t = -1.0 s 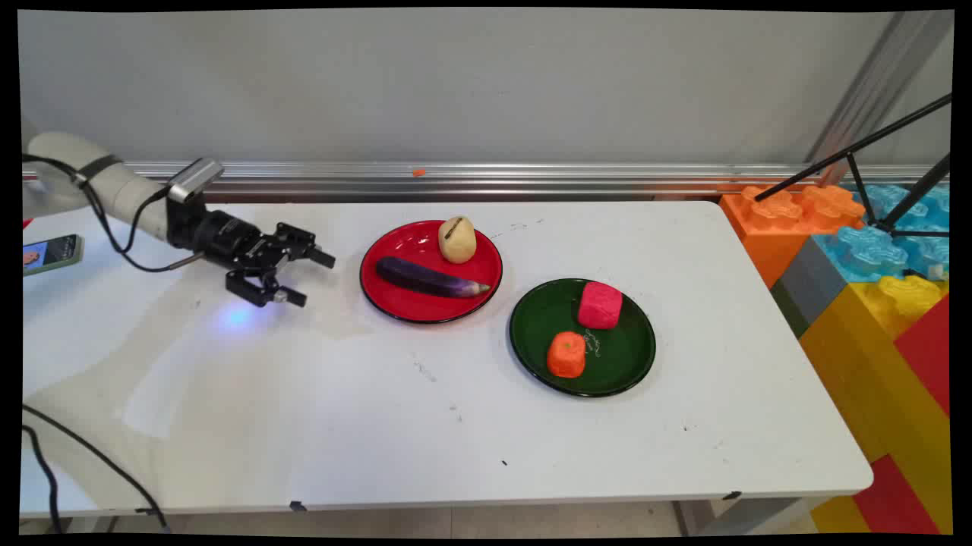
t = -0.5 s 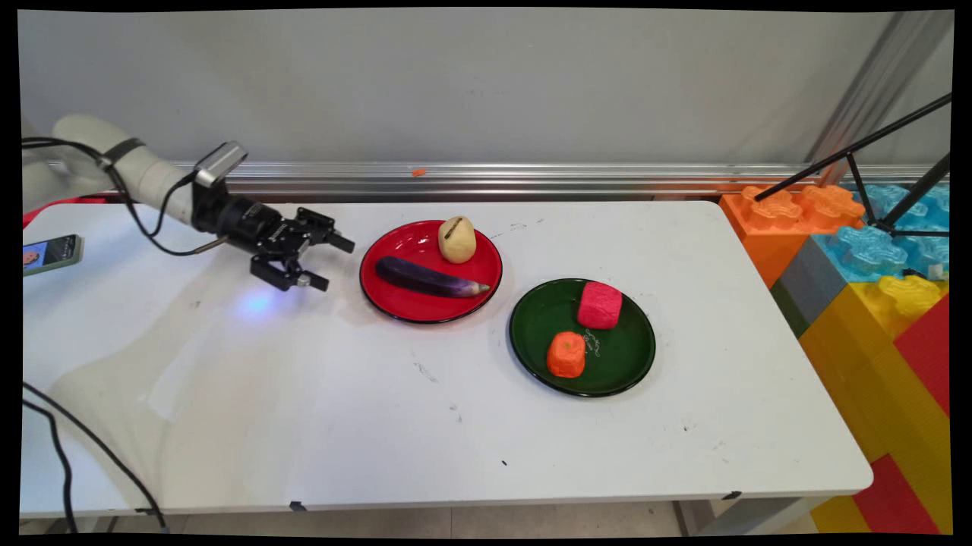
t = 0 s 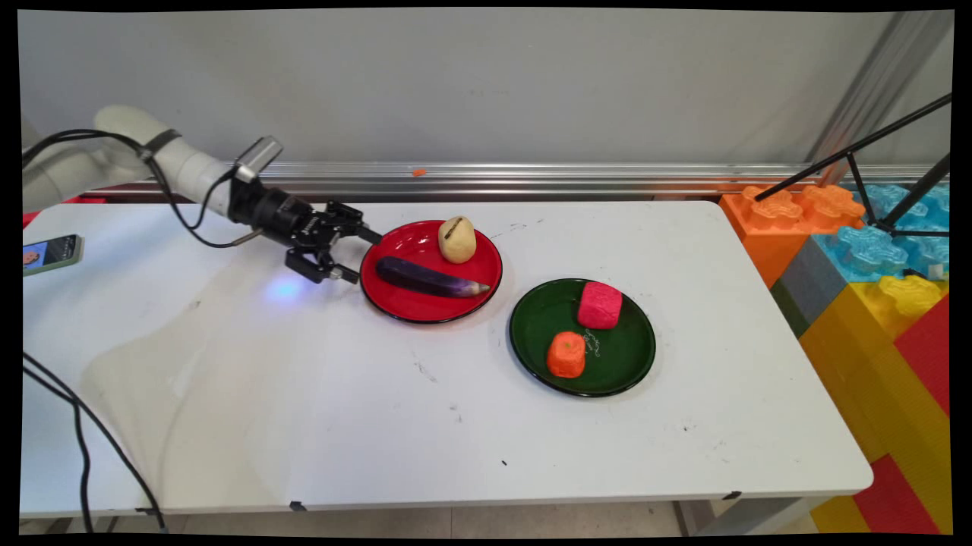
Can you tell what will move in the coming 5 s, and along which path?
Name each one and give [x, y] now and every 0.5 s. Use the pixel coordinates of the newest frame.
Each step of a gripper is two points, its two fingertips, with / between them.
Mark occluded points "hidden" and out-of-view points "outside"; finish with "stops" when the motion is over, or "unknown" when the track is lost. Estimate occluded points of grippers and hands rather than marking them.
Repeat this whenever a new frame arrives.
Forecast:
purple eggplant: [430, 279] [430, 279] [430, 279] [431, 279] [432, 279] [434, 275] [430, 280] [417, 304] [408, 328] [398, 352] [392, 367]
robot gripper: [381, 241]/[357, 278] [404, 241]/[378, 280] [419, 246]/[387, 284] [422, 253]/[395, 283] [421, 260]/[403, 280] [421, 258]/[405, 274] [413, 261]/[395, 278] [397, 283]/[377, 302] [391, 304]/[365, 325] [385, 324]/[353, 349] [381, 337]/[346, 362]

